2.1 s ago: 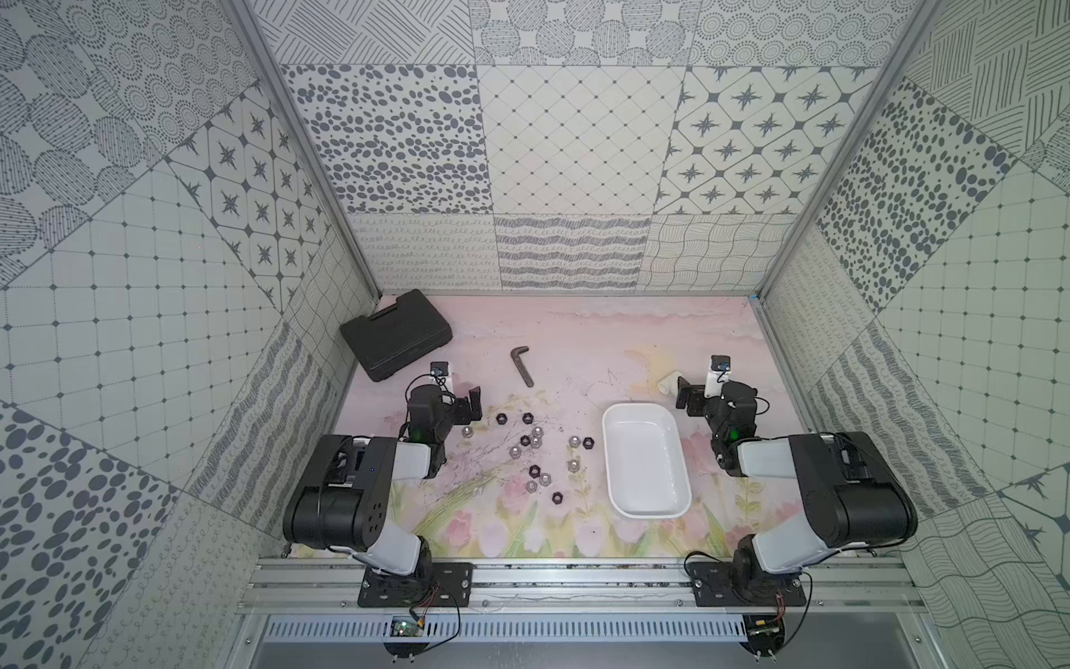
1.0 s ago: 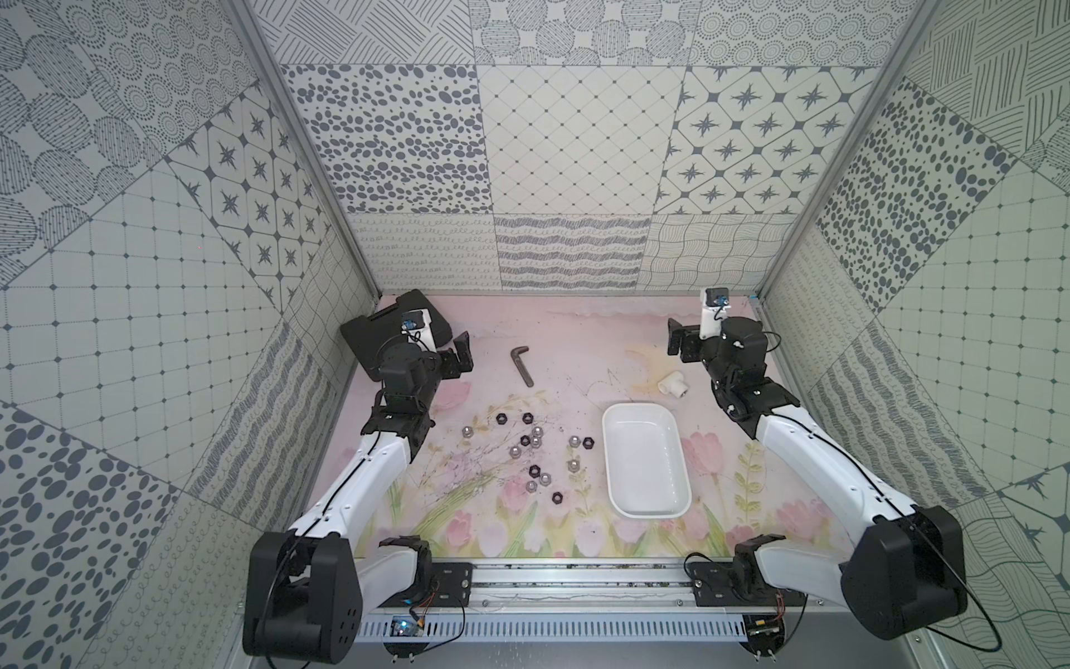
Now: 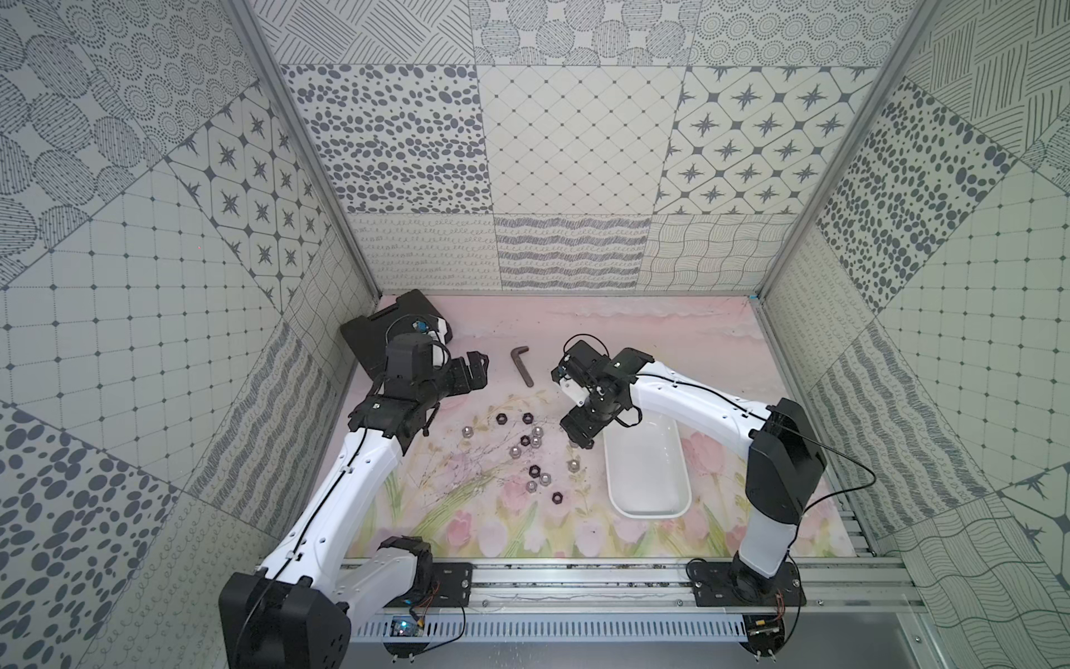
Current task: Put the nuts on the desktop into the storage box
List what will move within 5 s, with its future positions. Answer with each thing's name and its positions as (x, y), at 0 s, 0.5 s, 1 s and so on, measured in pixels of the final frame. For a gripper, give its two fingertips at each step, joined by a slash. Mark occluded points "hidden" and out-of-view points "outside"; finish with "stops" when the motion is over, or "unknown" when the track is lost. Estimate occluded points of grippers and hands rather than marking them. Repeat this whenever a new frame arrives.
right gripper: (563, 426)/(580, 445) (550, 430)/(567, 448) (555, 432)/(570, 447) (559, 434)/(574, 448) (563, 435)/(575, 447) (562, 420)/(575, 434) (609, 425)/(620, 439) (612, 428)/(622, 441) (604, 423)/(614, 439) (586, 423)/(600, 443) (566, 430)/(582, 449)

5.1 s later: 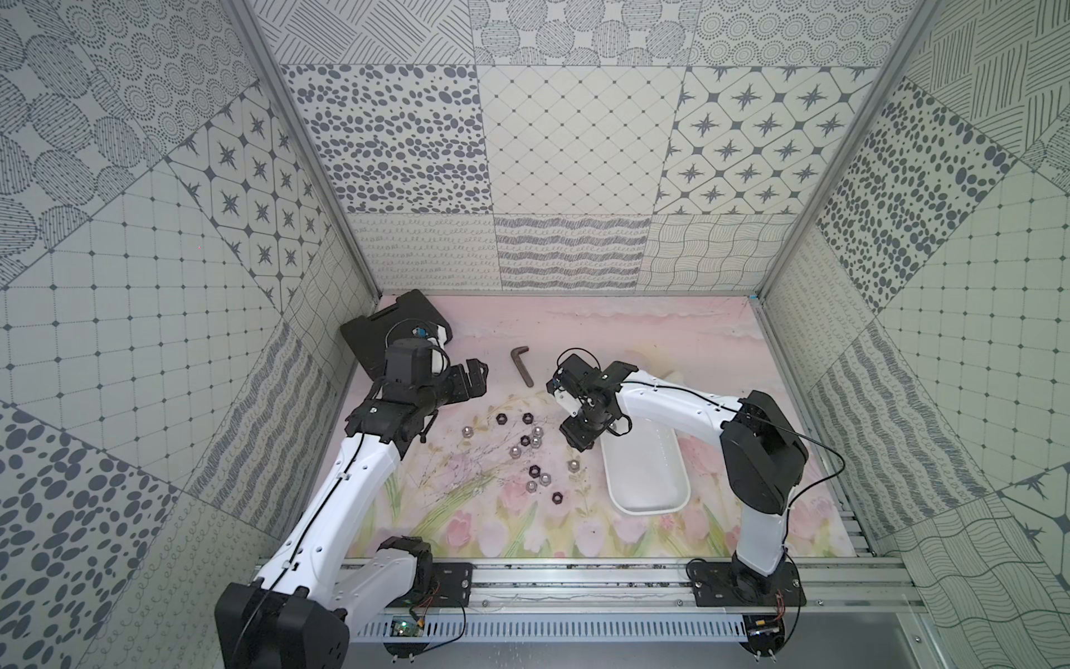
black nut: (588, 443) hidden hidden hidden hidden hidden hidden hidden hidden (637, 423) hidden
right gripper: (563, 432)/(580, 450) (568, 437)/(587, 455) (570, 438)/(587, 455) (574, 438)/(588, 449) (584, 424)/(596, 437) (630, 424)/(640, 437) (629, 423)/(639, 436) (624, 418)/(635, 434) (616, 413)/(628, 432) (581, 418)/(598, 439) (562, 452)/(582, 469)

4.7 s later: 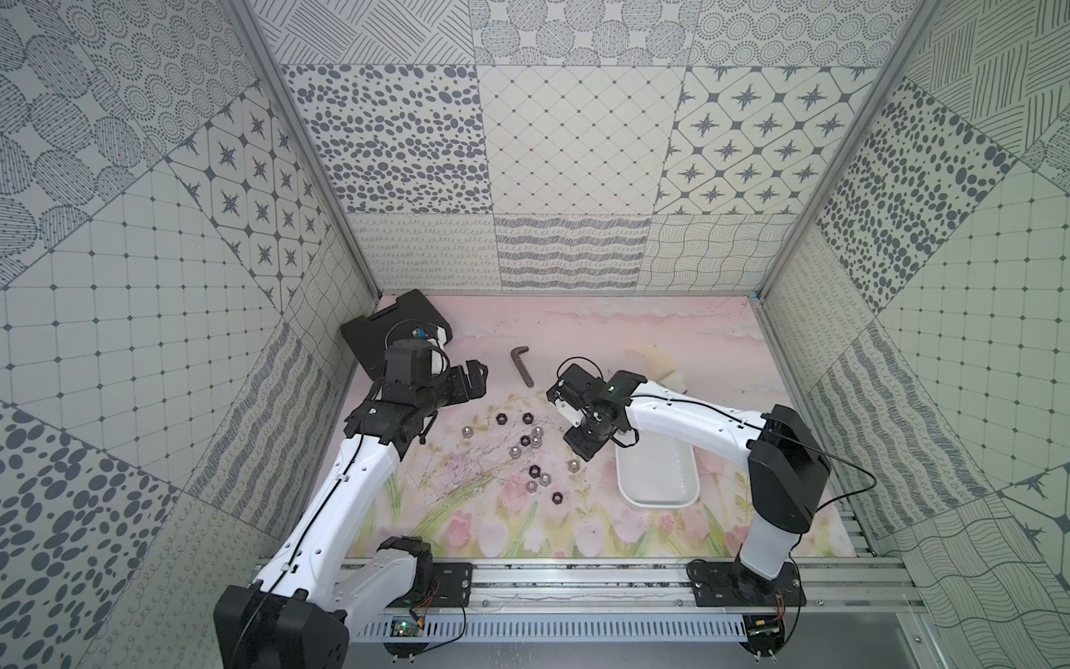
silver nut: (573, 465) hidden hidden hidden hidden hidden hidden (625, 438) (625, 438) hidden hidden
right gripper: (567, 442)/(587, 460) (559, 459)/(579, 476) (559, 464)/(576, 478) (561, 464)/(575, 476) (593, 432)/(605, 444) (620, 423)/(630, 437) (621, 433)/(631, 447) (617, 422)/(629, 442) (583, 425)/(599, 447) (540, 464)/(561, 483) (530, 480)/(551, 496)

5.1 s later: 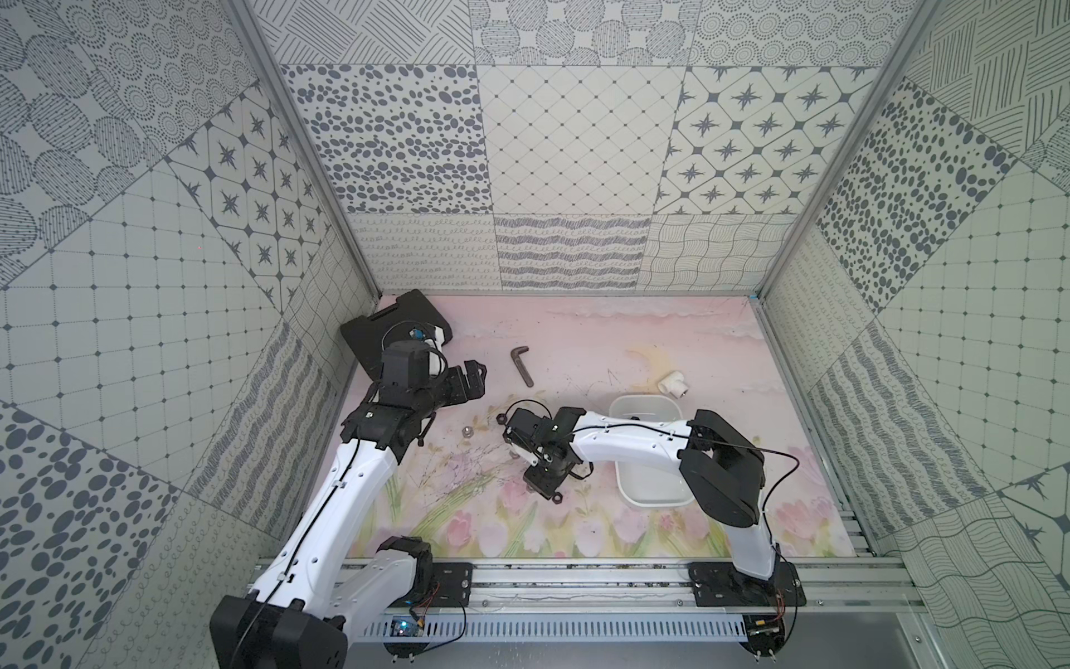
right gripper: (530, 480)/(550, 497) (535, 482)/(548, 493) (554, 460)/(567, 472) (627, 428)/(637, 443) (629, 443)/(639, 457) (627, 432)/(637, 447) (614, 423)/(627, 444) (578, 424)/(594, 449) (527, 464)/(546, 484) (518, 470)/(537, 487) (523, 472)/(537, 485)

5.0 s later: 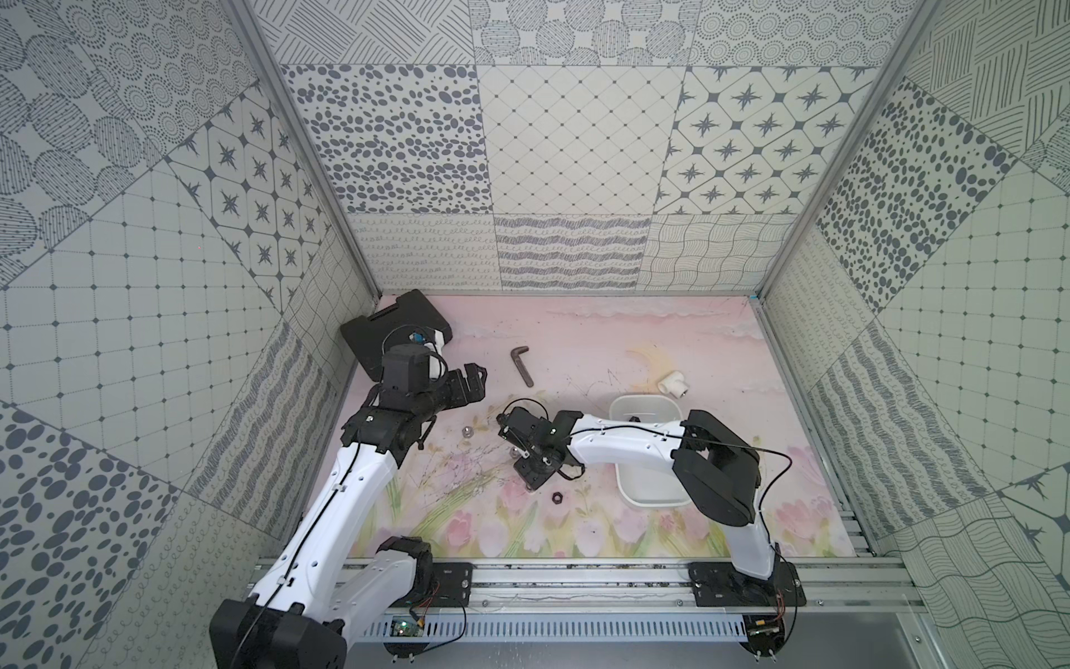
right gripper: (523, 472)/(537, 485) (528, 462)/(542, 473) (612, 425)/(620, 440) (634, 425)/(642, 439) (629, 416)/(638, 434) (622, 403)/(632, 426) (560, 460)/(582, 480) (542, 500)/(563, 518) (542, 500)/(559, 515) (551, 486)/(565, 498) (590, 444)/(601, 458)

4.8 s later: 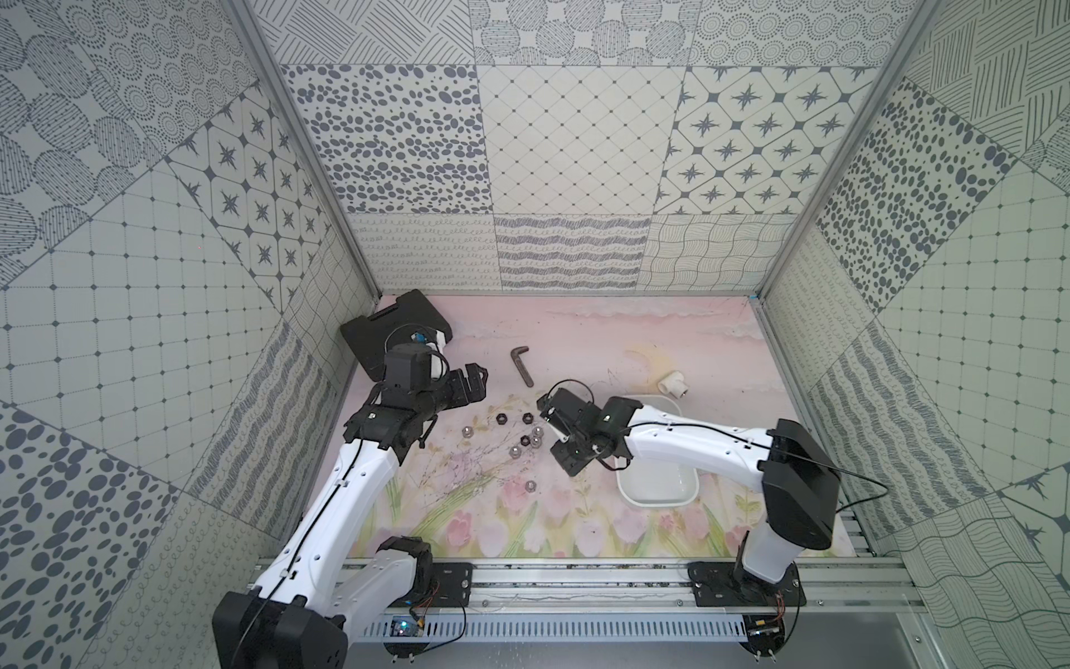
right gripper: (558, 462)/(572, 475) (637, 418)/(644, 433) (639, 428)/(645, 442) (631, 420)/(639, 437) (607, 409)/(618, 433) (529, 464)/(548, 485) (513, 488)/(533, 507) (520, 492)/(533, 505) (566, 447)/(576, 463) (610, 421)/(617, 437) (638, 438)/(645, 453)

